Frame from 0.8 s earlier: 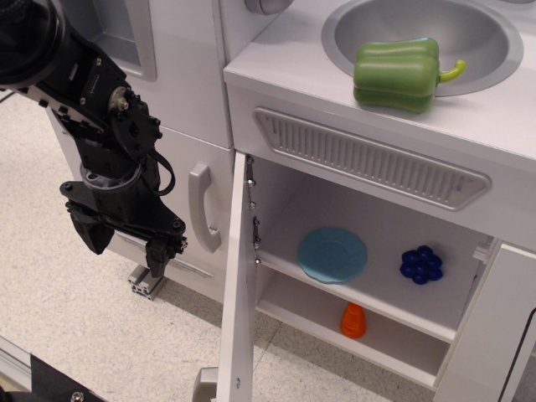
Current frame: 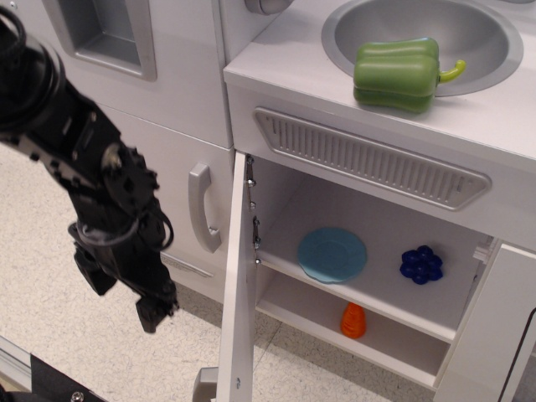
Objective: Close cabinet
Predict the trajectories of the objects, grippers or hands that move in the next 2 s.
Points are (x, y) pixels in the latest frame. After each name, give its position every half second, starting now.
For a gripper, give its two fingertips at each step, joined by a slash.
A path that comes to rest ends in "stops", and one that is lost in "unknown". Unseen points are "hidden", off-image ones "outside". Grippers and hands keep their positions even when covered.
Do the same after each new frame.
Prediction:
white cabinet door: (237, 306) (254, 310) (305, 305) (343, 281) (357, 255)
black gripper: (100, 295)/(149, 332) (169, 326)/(218, 367) (240, 318)/(295, 352) (294, 303)/(352, 327) (322, 290)/(382, 307)

